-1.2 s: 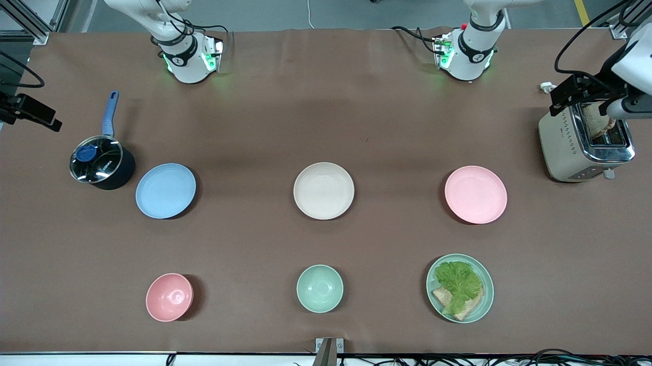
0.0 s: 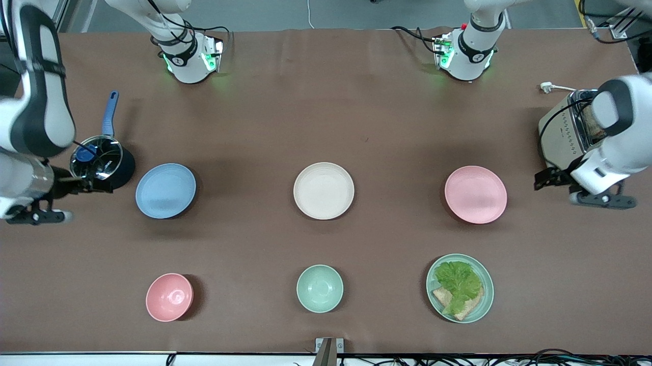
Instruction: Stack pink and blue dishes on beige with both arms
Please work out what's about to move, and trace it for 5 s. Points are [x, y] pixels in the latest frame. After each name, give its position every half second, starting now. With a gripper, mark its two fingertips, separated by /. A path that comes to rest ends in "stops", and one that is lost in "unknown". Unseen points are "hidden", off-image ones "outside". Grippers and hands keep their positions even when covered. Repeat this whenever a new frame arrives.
pink plate: [476, 194] [476, 194] [475, 194] [452, 191] [386, 182] [339, 172] [327, 175] [326, 186] stops
blue plate: [166, 190] [166, 190] [166, 190] [167, 190] [167, 189] [146, 181] [215, 189] [259, 195] [272, 191] [287, 188] [304, 186]
robot's left gripper: [537, 188]/[569, 191] [503, 198]/[525, 202] [501, 197]/[507, 198] [496, 201]/[497, 201] [413, 179]/[415, 179] [368, 169]/[369, 169] [352, 171]/[354, 171] [352, 180]/[354, 180] [360, 192]/[376, 189] [431, 194]/[467, 184] [529, 175]/[574, 169]
robot's right gripper: [78, 190]/[110, 189] [106, 201]/[131, 196] [129, 201]/[147, 195] [139, 198]/[149, 195] [143, 194]/[144, 193] [112, 182]/[113, 182] [184, 185]/[185, 185] [233, 189]/[235, 189] [240, 185]/[242, 185] [277, 178]/[278, 178] [291, 174]/[292, 174]

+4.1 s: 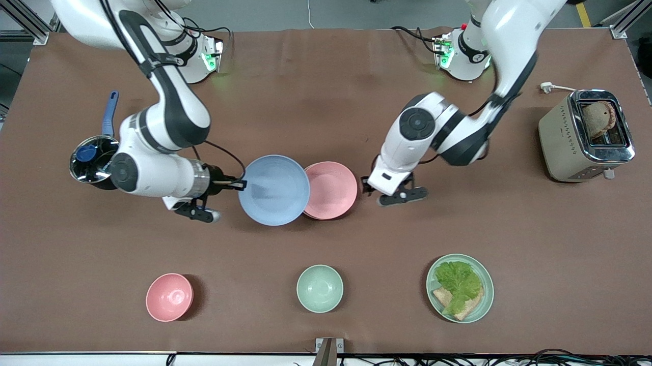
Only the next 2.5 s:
blue plate: [274, 190] [290, 188] [307, 186] [320, 186] stops
robot's left gripper: [367, 193]/[388, 189] [458, 195]/[496, 186] [538, 166]/[584, 161] [573, 123]/[620, 120] [576, 113]/[624, 111] [574, 113]/[620, 111]
robot's right gripper: [244, 184]/[245, 184] [283, 177]/[284, 177] [291, 174]/[293, 175] [290, 176]/[294, 177] [273, 175]/[295, 180] [161, 154]/[192, 163]

